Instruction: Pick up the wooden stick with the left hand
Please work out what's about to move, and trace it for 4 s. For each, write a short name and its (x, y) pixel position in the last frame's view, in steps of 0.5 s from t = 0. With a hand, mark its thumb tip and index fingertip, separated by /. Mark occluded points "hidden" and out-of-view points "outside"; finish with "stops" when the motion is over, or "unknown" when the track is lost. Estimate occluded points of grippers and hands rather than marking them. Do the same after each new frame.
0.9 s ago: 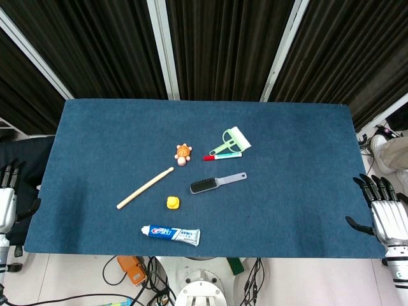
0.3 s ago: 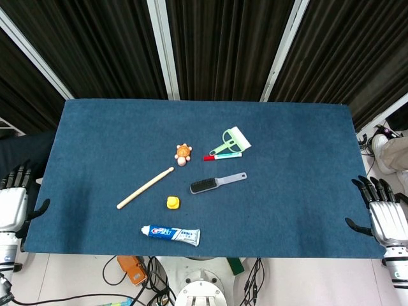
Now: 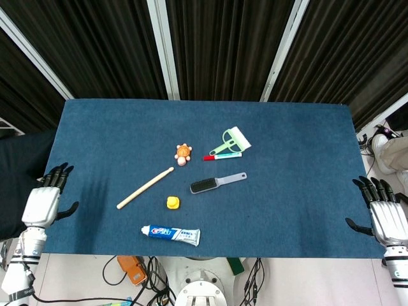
wooden stick: (145, 188) (145, 188) (145, 188) (145, 188) (145, 188) (145, 188) (141, 186) (135, 176) (132, 169)
left robot hand: (77, 203)/(73, 166) (104, 197)/(103, 163) (127, 199)/(129, 170) (138, 198)/(142, 175) (140, 197)/(141, 180) (141, 195)/(141, 182) (138, 193)/(138, 181) (131, 184)/(131, 173) (127, 178)/(126, 167)

